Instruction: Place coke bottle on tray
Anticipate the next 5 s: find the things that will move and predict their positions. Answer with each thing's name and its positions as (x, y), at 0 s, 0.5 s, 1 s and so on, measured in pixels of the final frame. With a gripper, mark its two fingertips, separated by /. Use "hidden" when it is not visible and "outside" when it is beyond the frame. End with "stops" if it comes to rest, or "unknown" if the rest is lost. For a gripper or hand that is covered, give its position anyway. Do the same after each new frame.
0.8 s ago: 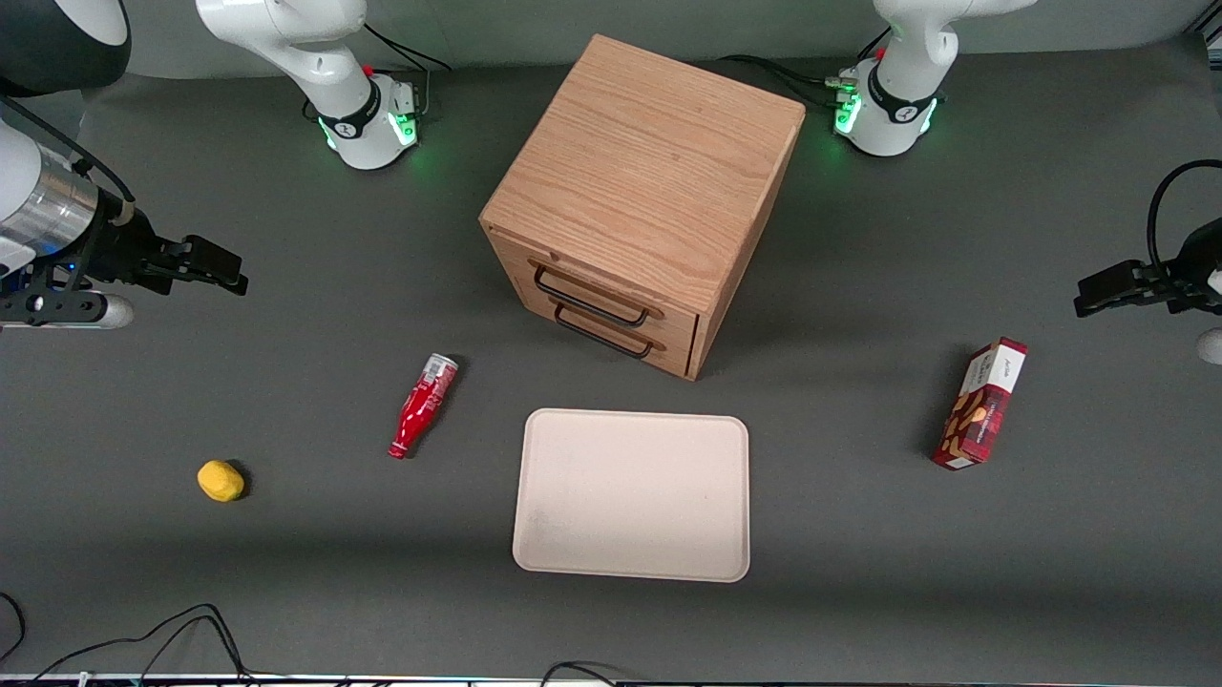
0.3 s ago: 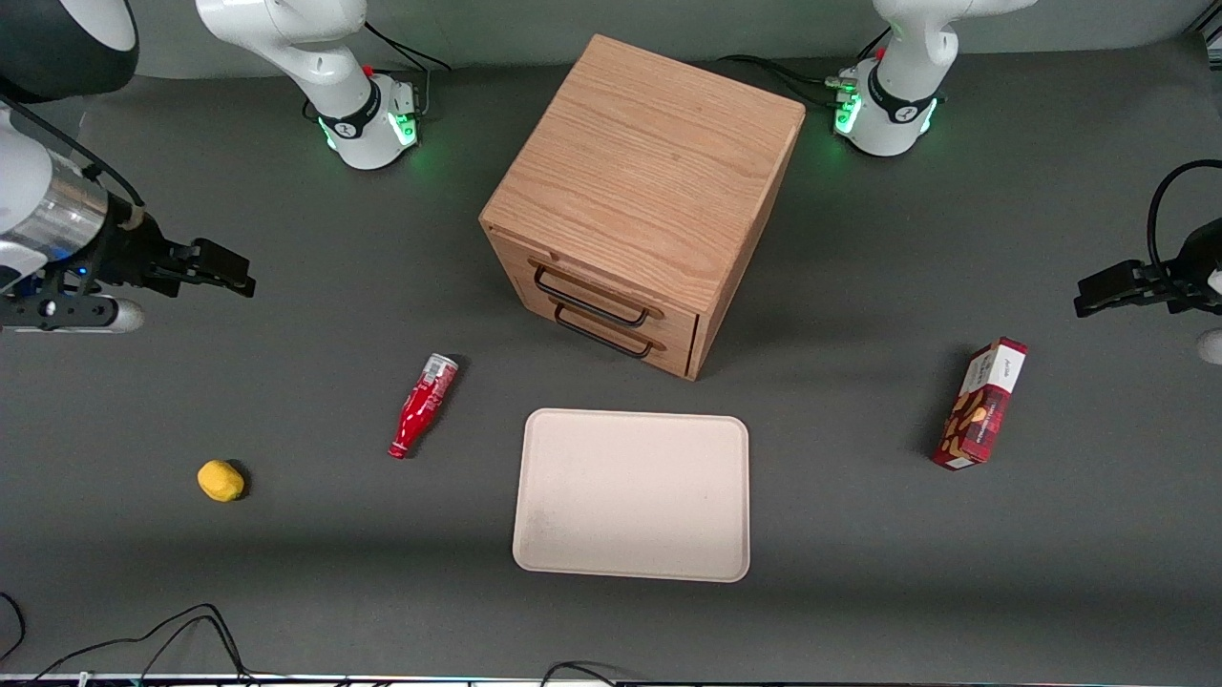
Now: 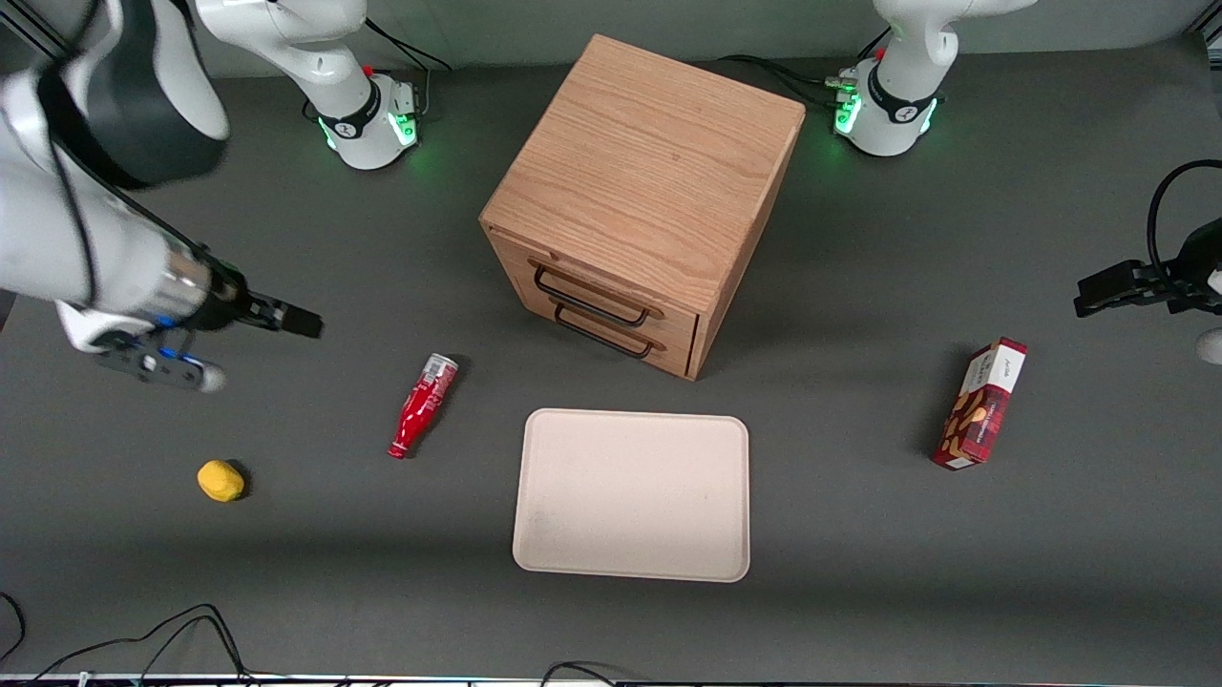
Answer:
red coke bottle: (424, 403) (424, 403) (424, 403) (424, 403) (422, 403) (402, 408) (338, 381) (324, 377) (476, 443) (523, 483) (548, 492)
gripper: (259, 315)/(319, 331) (366, 362)/(412, 386) (388, 380)/(428, 405) (408, 395)/(443, 417) (415, 401)/(437, 416) (403, 407)/(426, 422) (334, 377)/(363, 395) (311, 371)/(345, 388) (460, 445)/(493, 456) (512, 483)/(543, 490) (537, 489)/(566, 493)

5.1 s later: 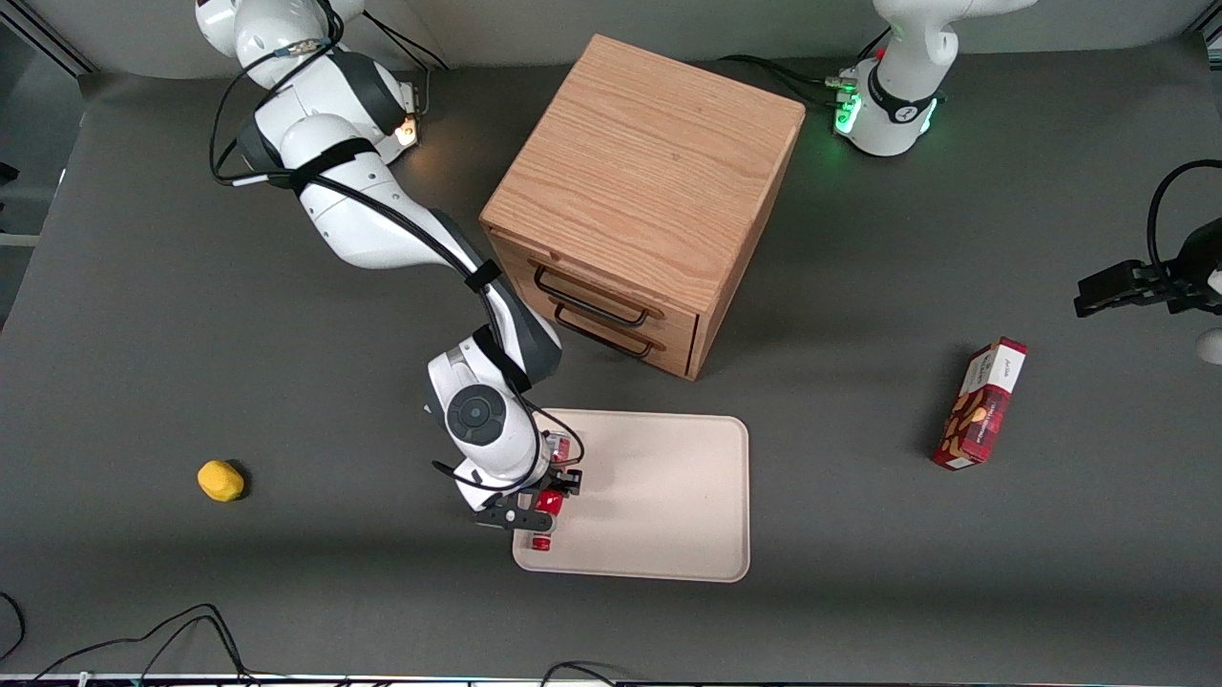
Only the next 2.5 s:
gripper: (537, 489)/(567, 493) (529, 493)/(575, 497) (525, 493)/(576, 498) (482, 481)/(538, 489) (346, 382)/(407, 390) (170, 314)/(242, 306)

